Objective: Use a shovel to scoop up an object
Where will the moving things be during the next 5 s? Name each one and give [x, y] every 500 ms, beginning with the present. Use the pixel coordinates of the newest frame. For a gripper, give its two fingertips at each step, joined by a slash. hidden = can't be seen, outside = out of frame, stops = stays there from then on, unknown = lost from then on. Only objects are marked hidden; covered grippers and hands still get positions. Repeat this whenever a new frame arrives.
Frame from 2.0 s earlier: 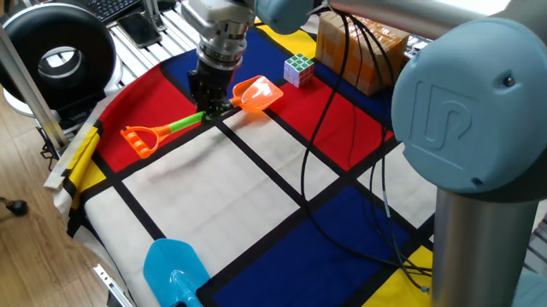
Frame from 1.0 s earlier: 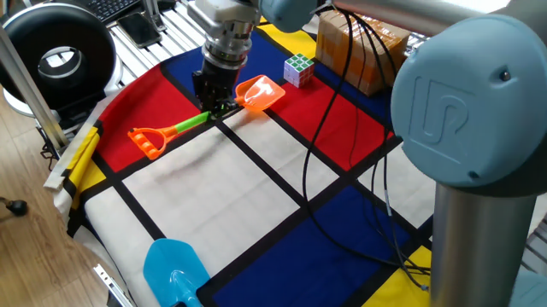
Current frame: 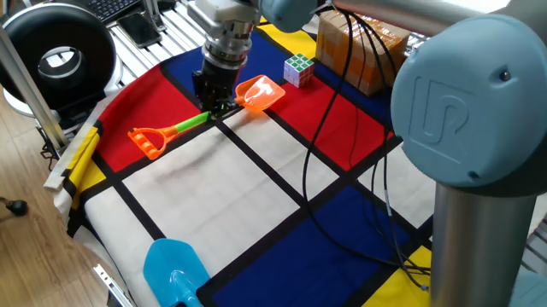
orange toy shovel with green shaft: [209, 116] [209, 116] [233, 110] [233, 110] [244, 108] [250, 106] [251, 105] [251, 104] [250, 102] [246, 94] [243, 81]
Rubik's cube: [298, 70] [298, 70] [303, 67] [303, 67] [310, 63] [314, 61] stops
gripper: [230, 115]/[230, 115] [230, 116]/[230, 115] [230, 116]/[230, 116] [236, 115]/[235, 115] [243, 114]/[243, 113] [247, 112]/[246, 112] [249, 113]/[248, 112] [248, 111]/[247, 111] [245, 108]/[244, 108] [242, 103]/[242, 103] [239, 91]/[239, 91]

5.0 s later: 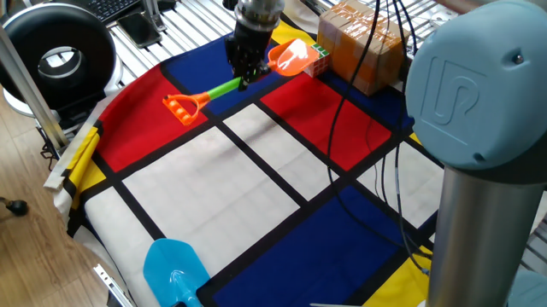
orange toy shovel with green shaft: [243, 81] [241, 74] [227, 78] [225, 78] [225, 78] [214, 76] [209, 75] [210, 75] [210, 75] [219, 76] [219, 76]
gripper: [239, 90]/[239, 89] [238, 82]/[237, 81] [227, 84]/[226, 84] [216, 84]/[216, 83] [213, 83]/[213, 82] [211, 83]/[211, 83] [207, 84]/[207, 83] [211, 84]/[210, 83] [215, 84]/[215, 83] stops

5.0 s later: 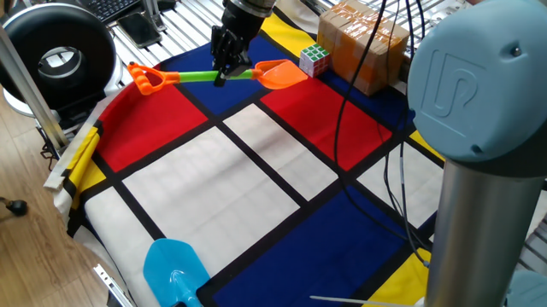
orange toy shovel with green shaft: [219, 76] [222, 75] [222, 75] [222, 75] [223, 75] [226, 75] [230, 76] stops
gripper: [216, 84]/[216, 83] [219, 82]/[219, 82] [219, 82]/[219, 82] [219, 82]/[219, 82] [220, 82]/[220, 82] [225, 82]/[225, 82] [229, 83]/[229, 82] [230, 82]/[229, 82] [225, 83]/[225, 82] [213, 83]/[213, 82] [213, 82]/[212, 82]

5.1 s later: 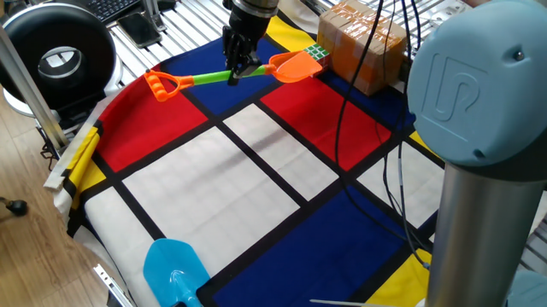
orange toy shovel with green shaft: [234, 75] [222, 73] [224, 74] [230, 74] [234, 75] [238, 76] [242, 76] [244, 76] [246, 77] [251, 75] [256, 74]
Rubik's cube: [315, 61] [315, 61] [315, 61] [315, 61] [315, 61] [315, 60] [315, 60] [315, 59] [314, 58] [308, 56] [302, 53]
gripper: [213, 82]/[213, 82] [218, 80]/[218, 80] [221, 81]/[221, 81] [226, 81]/[226, 81] [231, 81]/[230, 81] [236, 82]/[236, 82] [238, 82]/[238, 81] [240, 82]/[240, 82] [242, 83]/[242, 83] [248, 82]/[247, 82] [251, 81]/[251, 80]

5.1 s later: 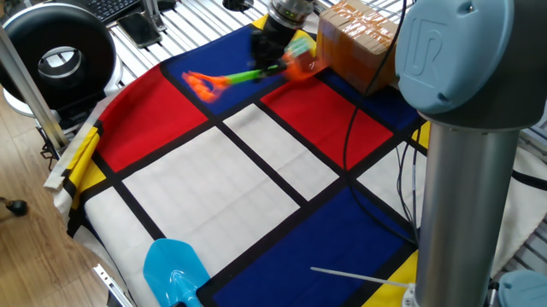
Rubik's cube: [301, 53] [319, 58] [320, 58] [320, 58] [320, 58] [320, 58] [320, 59] [320, 59] [320, 59] [318, 59] [315, 59]
gripper: [253, 81]/[253, 81] [261, 83]/[261, 83] [266, 83]/[266, 83] [268, 82]/[268, 82] [270, 81]/[270, 81] [276, 78]/[276, 78] [280, 75]/[279, 75] [278, 75]/[277, 75] [271, 75]/[271, 75] stops

